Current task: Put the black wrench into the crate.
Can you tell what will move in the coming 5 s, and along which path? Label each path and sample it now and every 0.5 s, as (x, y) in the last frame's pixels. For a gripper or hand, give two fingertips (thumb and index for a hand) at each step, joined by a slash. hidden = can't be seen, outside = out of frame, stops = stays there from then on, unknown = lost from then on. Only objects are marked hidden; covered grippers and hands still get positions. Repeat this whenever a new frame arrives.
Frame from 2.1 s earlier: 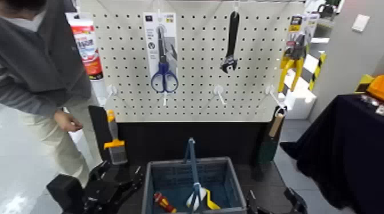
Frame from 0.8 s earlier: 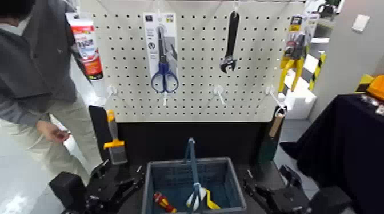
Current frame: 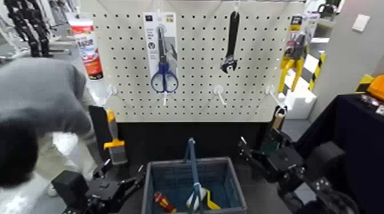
black adjustable wrench: (231, 43) (231, 43) (231, 43) (231, 43) (231, 43) (231, 43) (231, 43) (231, 43) (232, 42) (232, 39) (235, 29)
hand on the left: outside outside outside outside outside outside outside outside (32, 126)/(31, 134) (79, 83)/(77, 88) outside
hand on the right: outside outside outside outside outside outside outside outside (32, 124)/(36, 132) (77, 81)/(81, 89) outside
robot's left gripper: (112, 164)/(144, 169) (114, 162)/(145, 168) (115, 161)/(147, 167) (116, 160)/(147, 166) (116, 159)/(148, 165) (118, 157)/(149, 164) stops
robot's right gripper: (241, 143)/(273, 131) (240, 120)/(270, 107) (238, 102)/(266, 89) (233, 88)/(260, 75) (229, 73)/(255, 60) (224, 60)/(249, 47) (216, 51)/(238, 39) (217, 43)/(225, 39) (220, 39)/(221, 39) (221, 38)/(222, 37) (222, 27)/(223, 26)

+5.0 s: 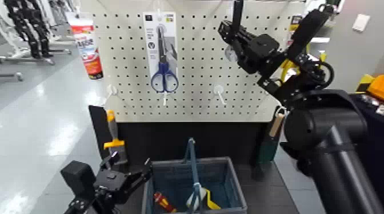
black adjustable wrench: (235, 29) (232, 34) (222, 63) (218, 100) (223, 125) (224, 144) (225, 156) (224, 163) (222, 170) (217, 180) (195, 192)
hand on the left: outside outside outside outside outside outside outside outside outside (357, 167)/(357, 180) (334, 174)/(330, 184)
robot's right gripper: (222, 27)/(223, 26) (220, 30)/(221, 29) (207, 60)/(208, 60) (207, 99)/(207, 98) (212, 121)/(213, 121) (214, 141)/(214, 140) (215, 154)/(215, 154) (214, 167)/(215, 167) (213, 170)/(213, 170) (211, 173)/(213, 172) (208, 177)/(222, 169)

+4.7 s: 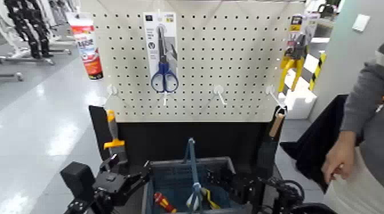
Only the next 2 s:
black adjustable wrench: (208, 190) (187, 194) stops
green trowel with wooden handle: (271, 139) (271, 139) (271, 139) (272, 145) (273, 151)
hand on the left: (332, 173)/(327, 183) (336, 175)/(331, 185) (336, 178)/(329, 189) (313, 151)/(304, 160) (291, 124)/(278, 131)
robot's left gripper: (118, 159)/(149, 165) (118, 159)/(149, 165) (117, 159)/(148, 165) (115, 161)/(146, 167) (110, 166)/(142, 172)
robot's right gripper: (209, 175)/(216, 171) (208, 179)/(226, 168) (212, 174)/(235, 162) (223, 176)/(253, 166) (243, 198)/(280, 192)

